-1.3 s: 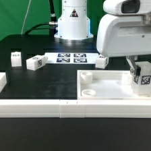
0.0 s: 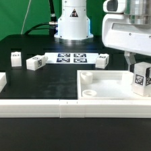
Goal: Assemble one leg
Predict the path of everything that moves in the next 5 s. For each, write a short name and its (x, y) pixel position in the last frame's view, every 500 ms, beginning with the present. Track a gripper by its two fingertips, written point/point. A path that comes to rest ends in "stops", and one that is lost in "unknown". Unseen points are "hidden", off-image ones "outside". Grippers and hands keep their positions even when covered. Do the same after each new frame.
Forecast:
gripper: (136, 72)/(148, 75) (139, 71)/(145, 76) (138, 69)/(149, 78) (133, 70)/outside (130, 72)/outside (127, 74)/outside (136, 74)/(150, 74) (136, 74)/(150, 76) (139, 73)/(149, 77) (144, 73)/(148, 77) (145, 73)/(147, 78)

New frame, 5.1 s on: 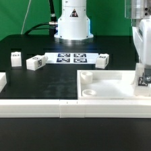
gripper: (144, 72)/(148, 79) (135, 71)/outside (130, 73)/outside (128, 75)/outside (136, 76)/(150, 76) (136, 75)/(149, 77) (137, 75)/(148, 78) (142, 74)/(145, 79) (143, 74)/(143, 79) (141, 72)/(145, 82) (139, 72)/(148, 82)

